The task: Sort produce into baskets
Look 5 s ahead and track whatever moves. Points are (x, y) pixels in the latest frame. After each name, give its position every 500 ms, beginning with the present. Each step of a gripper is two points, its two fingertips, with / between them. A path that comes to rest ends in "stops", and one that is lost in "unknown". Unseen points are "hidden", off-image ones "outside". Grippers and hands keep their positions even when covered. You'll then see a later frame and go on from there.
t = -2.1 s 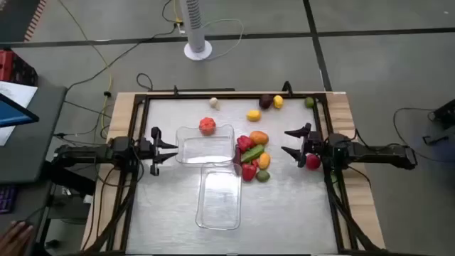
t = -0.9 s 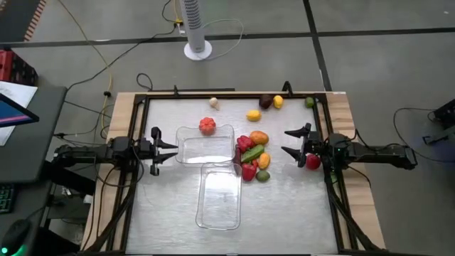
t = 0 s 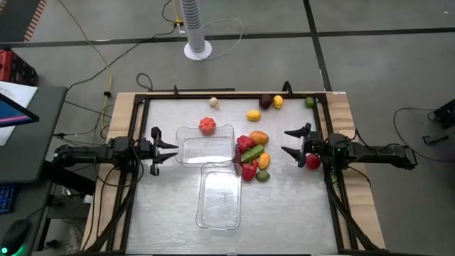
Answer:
robot's left gripper: (178, 149)/(178, 154) (178, 149)/(178, 154) (178, 146)/(178, 150) (178, 145)/(178, 149) (175, 155)/(173, 160) (174, 140)/(174, 144) (190, 117)/(192, 120) (206, 102)/(209, 109) (211, 98)/(218, 107) (209, 93)/(217, 102) (205, 95)/(211, 106)
robot's right gripper: (281, 146)/(284, 132) (281, 146)/(284, 132) (281, 146)/(284, 132) (281, 145)/(285, 131) (284, 134)/(289, 123) (285, 133)/(290, 122) (276, 126)/(282, 114) (271, 116)/(277, 104) (272, 105)/(279, 92) (271, 104)/(278, 90) (269, 106)/(275, 92)

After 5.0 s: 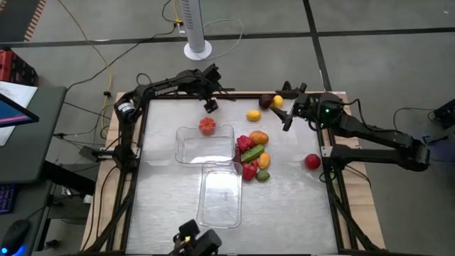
small orange pumpkin: (207, 126) (207, 126) (207, 126) (206, 125) (205, 125) (202, 126) (206, 131) (211, 136) (216, 141) stops
robot's left gripper: (205, 94)/(211, 105) (205, 108)/(212, 118) (200, 112)/(210, 121) (202, 118)/(213, 127) (202, 117)/(212, 124) (201, 120)/(210, 128) (199, 117)/(206, 124) (218, 112)/(221, 122) (215, 115)/(218, 132) (214, 94)/(221, 107) (210, 95)/(219, 106)

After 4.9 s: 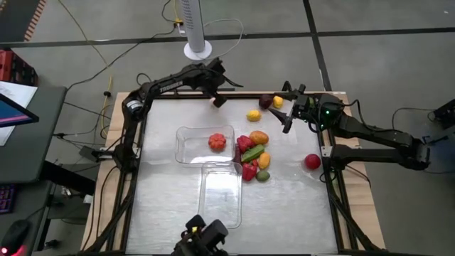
white garlic bulb: (214, 103) hidden (214, 103) (214, 103) (214, 103) (214, 103) (214, 103) (214, 103) (215, 99) (215, 131) (214, 132)
robot's left gripper: (211, 92)/(220, 103) (210, 105)/(220, 116) (206, 103)/(218, 112) (207, 102)/(220, 109) (207, 99)/(220, 104) (208, 99)/(221, 104) (209, 100)/(221, 106) (211, 101)/(217, 104) (212, 99)/(216, 103) (214, 127)/(216, 133) (214, 119)/(220, 133)
robot's right gripper: (268, 108)/(274, 93) (268, 109)/(274, 95) (268, 110)/(273, 96) (267, 113)/(272, 98) (267, 113)/(272, 98) (267, 112)/(272, 98) (267, 112)/(272, 98) (267, 112)/(272, 98) (267, 113)/(272, 98) (267, 112)/(272, 97) (266, 122)/(269, 107)

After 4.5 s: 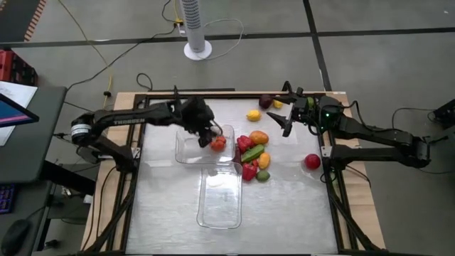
red bell pepper: (245, 144) (245, 144) (245, 144) (245, 144) (243, 143) (242, 141) (241, 140) (241, 140) stops
robot's left gripper: (214, 127)/(216, 133) (214, 119)/(220, 133) (221, 119)/(225, 132) (211, 120)/(215, 133) (209, 122)/(214, 134) stops
robot's right gripper: (267, 112)/(272, 97) (266, 122)/(269, 107) (253, 134)/(254, 121) (248, 152)/(251, 141) (247, 152)/(253, 142) (247, 147)/(252, 139) (250, 143)/(250, 143) (247, 147)/(252, 139) (245, 145)/(247, 142) (244, 144)/(245, 142) (241, 146)/(244, 138)

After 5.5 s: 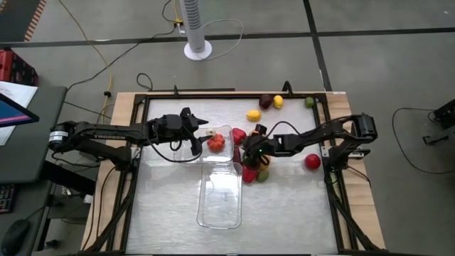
white garlic bulb: (210, 133) (210, 133) (210, 133) (210, 133) (210, 133) (210, 133) (210, 133) (210, 133) (204, 136) (193, 142) (191, 142)
red bell pepper: (240, 137) (240, 137) (240, 137) (240, 134) (238, 134) (237, 134) (237, 134) (236, 133) (239, 123) (230, 136) (220, 151)
robot's left gripper: (209, 123)/(212, 135) (209, 122)/(213, 135) (209, 122)/(213, 135) (209, 122)/(213, 135) (208, 122)/(212, 134) (209, 121)/(213, 134) (209, 121)/(213, 134) (208, 122)/(212, 134) (208, 122)/(212, 134) (209, 120)/(213, 133) (215, 107)/(219, 122)
robot's right gripper: (242, 147)/(244, 139) (242, 144)/(243, 139) (242, 142)/(243, 140) (244, 140)/(244, 140) (245, 134)/(245, 134) (239, 139)/(242, 127) (236, 141)/(241, 126) (235, 139)/(240, 126) (238, 132)/(243, 120) (229, 142)/(233, 125) (246, 138)/(252, 121)

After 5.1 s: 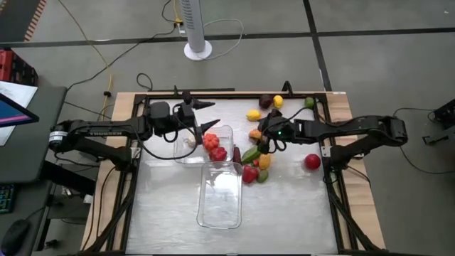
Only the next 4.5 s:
large orange mango: (258, 136) (258, 136) (258, 136) (258, 136) (251, 141) (225, 137) (223, 139) stops
robot's left gripper: (215, 104)/(219, 119) (218, 114)/(220, 130) (218, 121)/(219, 139) (208, 124)/(212, 140) (204, 119)/(211, 134) (204, 120)/(210, 135) (205, 127)/(210, 142) (205, 121)/(211, 136) stops
robot's right gripper: (251, 137)/(257, 121) (256, 139)/(263, 126) (252, 141)/(259, 128) (253, 140)/(259, 130) (245, 144)/(250, 133) (218, 145)/(222, 130) (227, 144)/(231, 127) (250, 118)/(258, 105) (249, 117)/(257, 106) (251, 119)/(257, 111)

